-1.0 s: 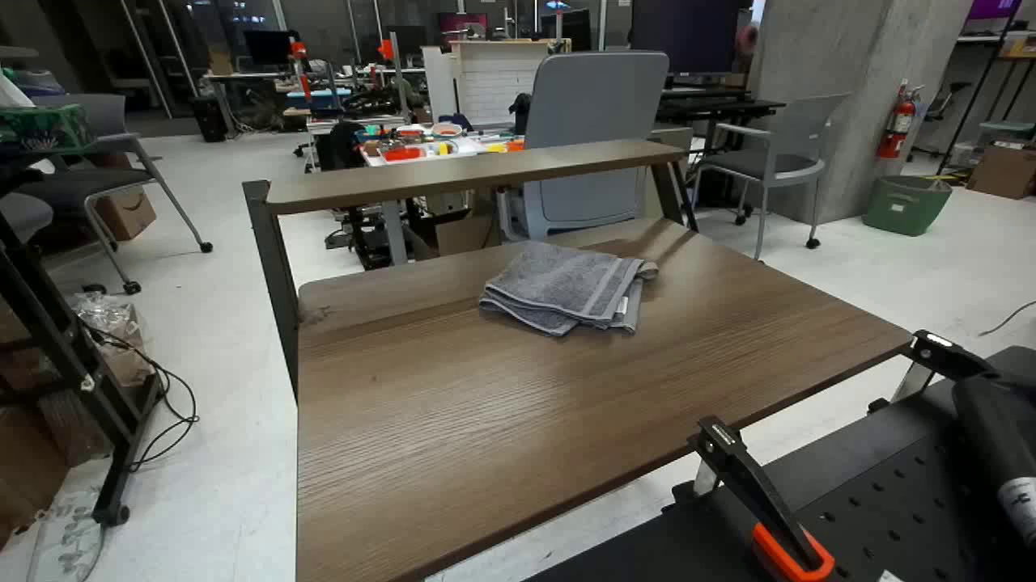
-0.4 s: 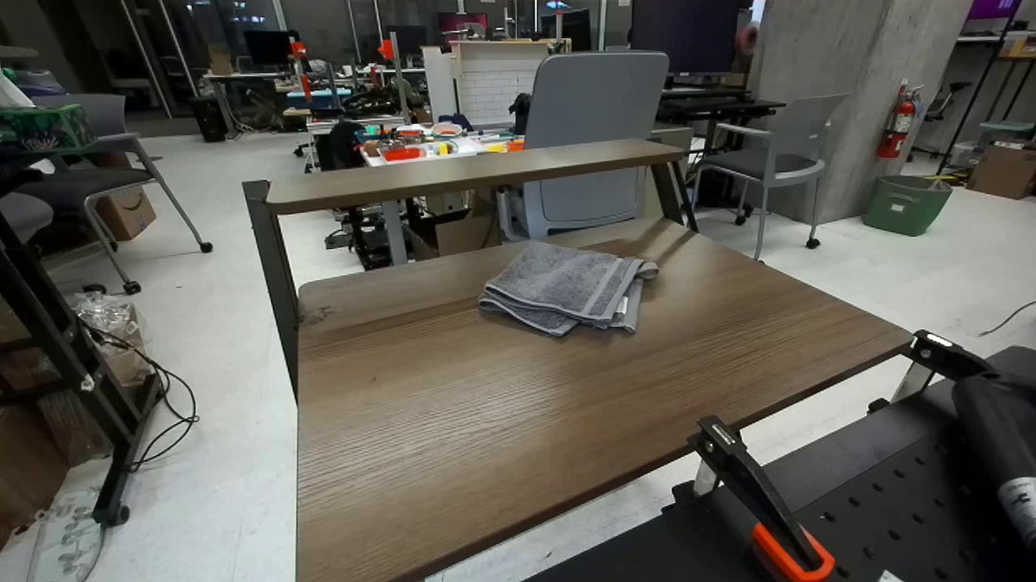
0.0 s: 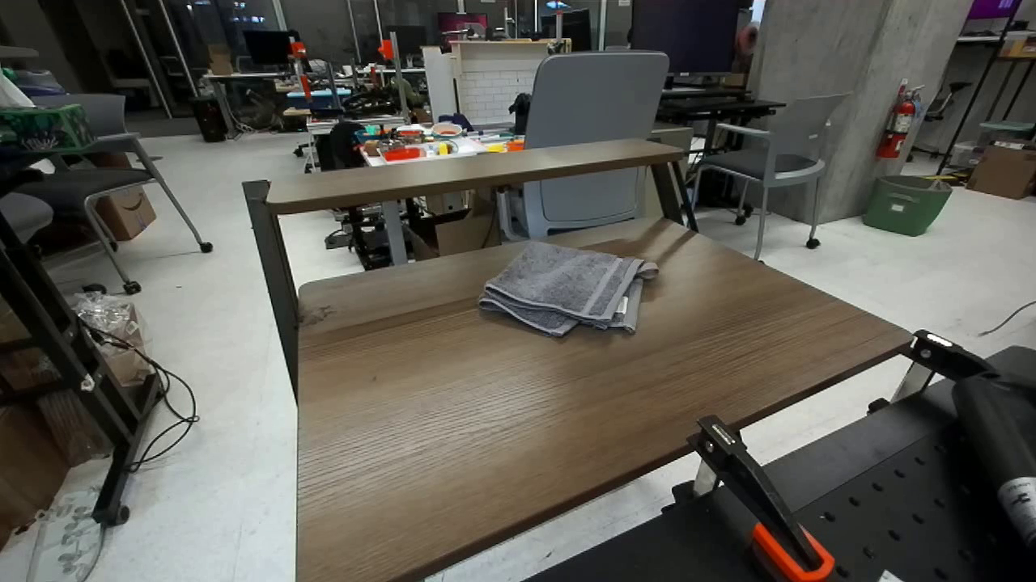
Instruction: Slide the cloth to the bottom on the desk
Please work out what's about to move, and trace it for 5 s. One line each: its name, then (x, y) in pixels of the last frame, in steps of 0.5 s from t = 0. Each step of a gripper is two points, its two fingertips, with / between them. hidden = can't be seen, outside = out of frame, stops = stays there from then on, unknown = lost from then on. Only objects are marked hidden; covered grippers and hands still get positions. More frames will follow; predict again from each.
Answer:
gripper: outside outside outside outside outside outside outside outside outside/(860, 1) (786, 146)/(695, 152) (687, 225)/(612, 228)

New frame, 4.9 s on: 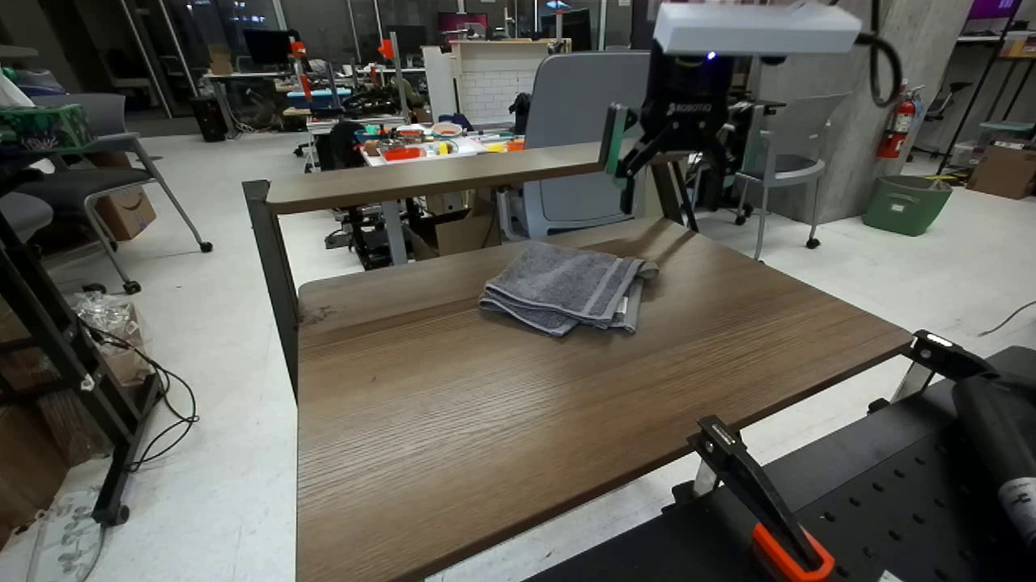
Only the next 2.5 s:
folded gray cloth: (568, 288) (568, 288) (565, 289) (542, 315) (534, 371) (528, 415)
gripper: (708, 209)/(631, 212) (641, 256)/(573, 259) (605, 285)/(540, 290) (581, 305)/(513, 314) (568, 367)/(491, 388) (594, 416)/(509, 452)

